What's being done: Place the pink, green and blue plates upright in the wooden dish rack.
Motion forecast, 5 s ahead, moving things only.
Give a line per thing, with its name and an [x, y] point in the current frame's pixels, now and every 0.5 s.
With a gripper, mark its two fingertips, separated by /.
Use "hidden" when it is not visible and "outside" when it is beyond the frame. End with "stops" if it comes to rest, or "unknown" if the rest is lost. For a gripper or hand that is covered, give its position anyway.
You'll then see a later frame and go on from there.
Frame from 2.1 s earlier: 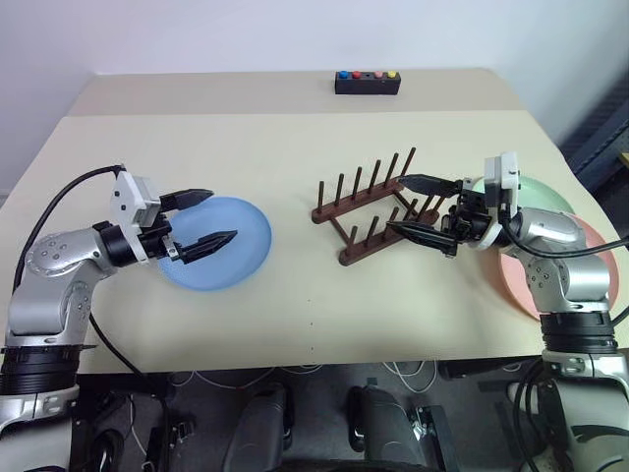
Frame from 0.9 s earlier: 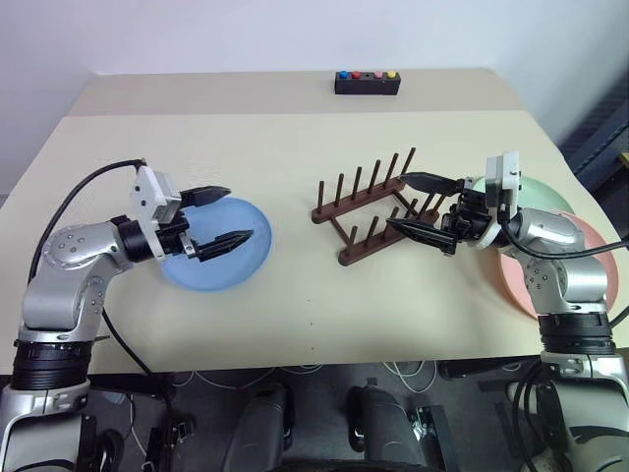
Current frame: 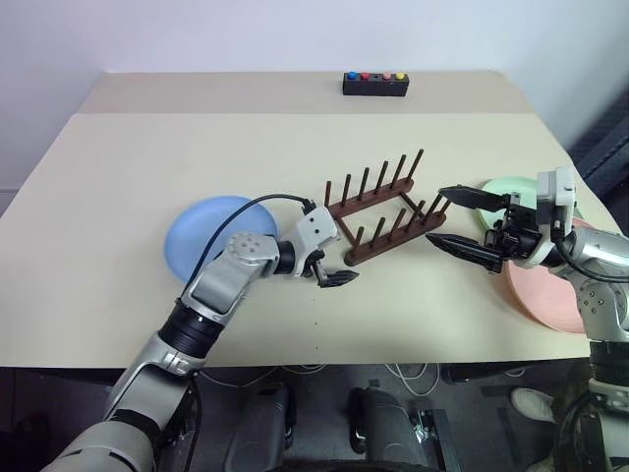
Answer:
dark wooden dish rack: [382, 212] [382, 212] [379, 208] [377, 209] [381, 215] [396, 221] [399, 223] [399, 223] [399, 223] [392, 208] [383, 188]
left gripper: [339, 239]/[360, 274] [346, 245]/[370, 274] [350, 250]/[361, 260] [337, 244]/[345, 256] [324, 241]/[330, 257] [337, 237]/[343, 263] [338, 220]/[343, 246] [341, 236]/[343, 242] [358, 264]/[360, 268] [353, 243]/[356, 246] [342, 221]/[345, 224]
right gripper: [438, 191]/[425, 234] [438, 189]/[425, 232] [439, 190]/[425, 234] [454, 202]/[441, 245] [478, 217]/[465, 258] [487, 214]/[467, 256] [470, 212]/[456, 245] [442, 244]/[439, 254] [433, 264]/[431, 267] [421, 244]/[419, 247] [407, 222]/[405, 225]

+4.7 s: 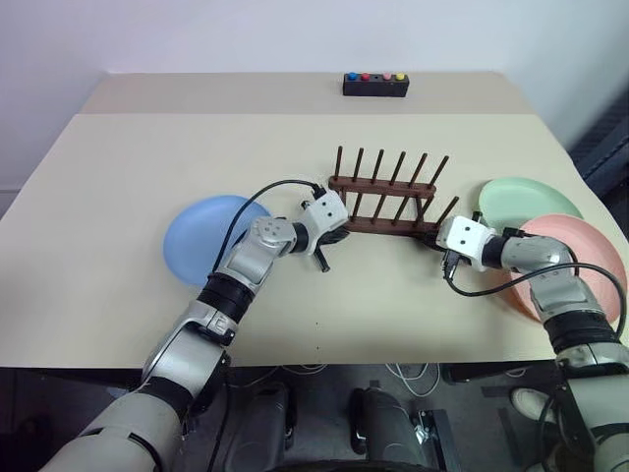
dark wooden dish rack: [387, 198] [380, 182] [378, 178] [374, 174] [377, 175] [382, 176] stops
pink plate: [567, 272] [564, 271] [561, 269] [556, 266] [559, 268] [566, 272] [568, 273] [568, 273] [565, 266] [551, 230] [508, 150]
left gripper: [347, 229]/[350, 232] [338, 215]/[341, 218] [336, 208]/[339, 211] [339, 202]/[340, 206] [316, 193]/[326, 220] [295, 192]/[308, 232] [297, 189]/[304, 234] [302, 189]/[304, 238] [302, 194]/[304, 245] [301, 193]/[304, 244] [294, 180]/[301, 229]
right gripper: [414, 233]/[412, 236] [403, 214]/[401, 217] [399, 210]/[397, 213] [398, 194]/[397, 198] [442, 165]/[421, 188] [502, 179]/[471, 214] [530, 230]/[497, 258] [532, 265]/[495, 287] [523, 269]/[496, 283] [521, 242]/[510, 248] [503, 148]/[497, 150]

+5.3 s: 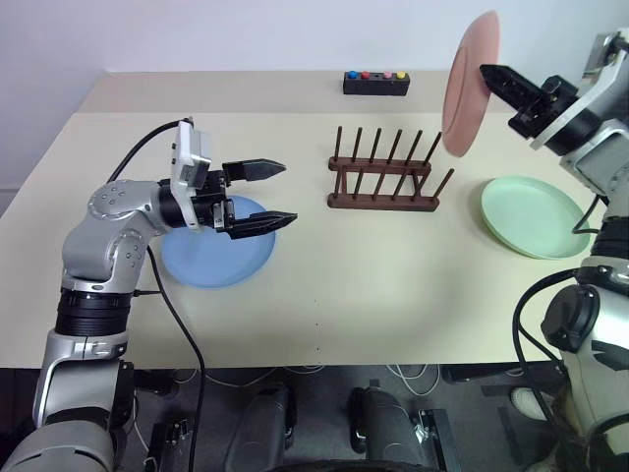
pink plate: [471, 85] [468, 91] [466, 84] [458, 111] [448, 135] [438, 139] stops
green plate: [536, 217] [528, 212] [528, 212] [528, 212] [528, 212] [527, 212] [526, 212] [525, 211] [526, 210] [530, 186] [527, 83]
left gripper: [287, 168]/[298, 215] [269, 175]/[284, 223] [269, 173]/[285, 220] [267, 172]/[283, 219] [264, 166]/[282, 211] [265, 167]/[283, 212] [270, 171]/[287, 216] [278, 178]/[294, 226] [282, 181]/[297, 230] [282, 179]/[297, 228] [280, 175]/[296, 223]
right gripper: [485, 66]/[480, 67] [489, 66]/[484, 67] [498, 55]/[493, 56] [490, 85]/[484, 86] [477, 111]/[472, 109] [477, 126]/[470, 116] [497, 164]/[473, 177] [502, 204]/[478, 226] [508, 225]/[490, 241] [509, 203]/[502, 208] [510, 112]/[503, 115]

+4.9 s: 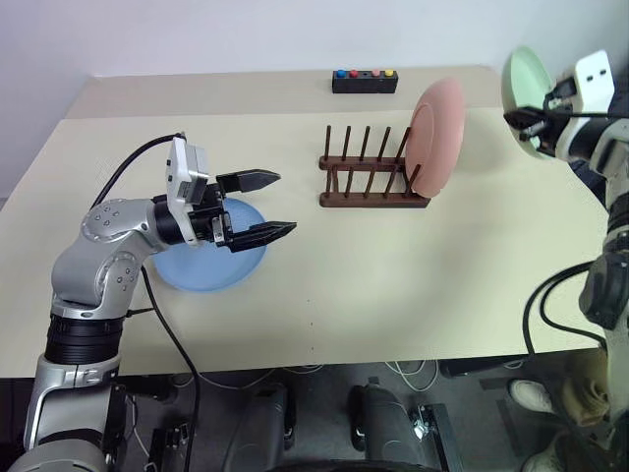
pink plate: [435, 139] [436, 138] [438, 139] [438, 139] [438, 139] [448, 138] [447, 138] [442, 138] stops
green plate: [534, 103] [498, 0] [436, 54] [414, 78] [411, 89] [406, 110] [405, 124] [407, 131] [410, 139] stops
left gripper: [281, 176]/[297, 224] [273, 172]/[291, 218] [266, 168]/[285, 212] [263, 163]/[283, 209] [258, 159]/[279, 206] [260, 159]/[281, 207] [260, 160]/[281, 207] [260, 160]/[281, 207] [260, 160]/[281, 207] [230, 163]/[255, 202] [192, 167]/[222, 196]
right gripper: [510, 112]/[503, 115] outside [480, 20]/[473, 22] [444, 57]/[437, 59] [433, 73]/[428, 75] [424, 96]/[418, 98] [426, 94]/[415, 103] [434, 81]/[418, 98] [441, 67]/[420, 93] [428, 96]/[412, 132] [413, 130]/[404, 179]

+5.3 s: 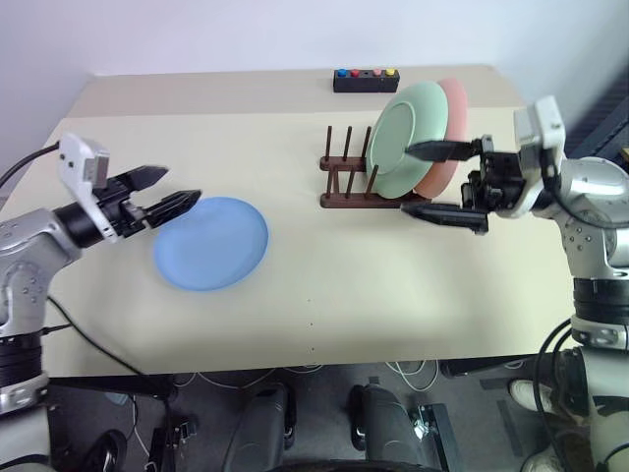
pink plate: [437, 138] [441, 139] [441, 139] [445, 139] [448, 140] [450, 141] [445, 140] [448, 142] [448, 142] [446, 142] [441, 140]
blue plate: [211, 243] [213, 243] [213, 243] [216, 241] [218, 241] [222, 239] [200, 114] [195, 53] [236, 50] [275, 63] hidden
left gripper: [169, 169]/[202, 192] [153, 198]/[178, 206] [166, 221]/[177, 217] [172, 230]/[178, 225] [174, 239]/[179, 235] [177, 243]/[181, 240] [158, 149]/[163, 146] [175, 120]/[173, 115] [208, 116]/[207, 111] [236, 121]/[236, 116] [217, 130]/[233, 126]
right gripper: [404, 149]/[399, 206] [398, 168]/[398, 224] [395, 170]/[396, 223] [394, 171]/[393, 224] [393, 169]/[391, 222] [392, 168]/[390, 220] [363, 157]/[360, 222] [302, 182]/[292, 119] [278, 163]/[268, 111] [296, 146]/[288, 130] outside

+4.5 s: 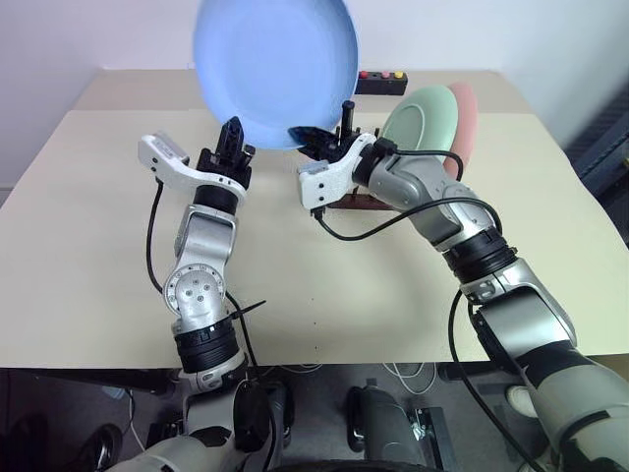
pink plate: [446, 142] [441, 140] [434, 138] stops
green plate: [416, 143] [410, 141] [404, 140] stops
blue plate: [275, 63] hidden hidden [352, 59] [358, 87] [358, 94] [356, 89] [352, 98] [346, 118] [342, 135] [340, 135]
left gripper: [236, 121]/[236, 116] [217, 130]/[233, 126] [210, 155]/[233, 164] [218, 181]/[236, 206] [212, 178]/[231, 205] [206, 172]/[226, 199] [206, 171]/[226, 197] [206, 170]/[226, 195] [206, 169]/[226, 194] [205, 168]/[226, 193] [215, 165]/[235, 192]
right gripper: [296, 146]/[288, 130] outside outside [358, 48]/[352, 48] [363, 78]/[357, 78] [364, 80]/[358, 80] [364, 69]/[358, 69] [361, 64]/[353, 64] [360, 61]/[346, 58] [371, 49]/[346, 41] [423, 126]/[412, 128]

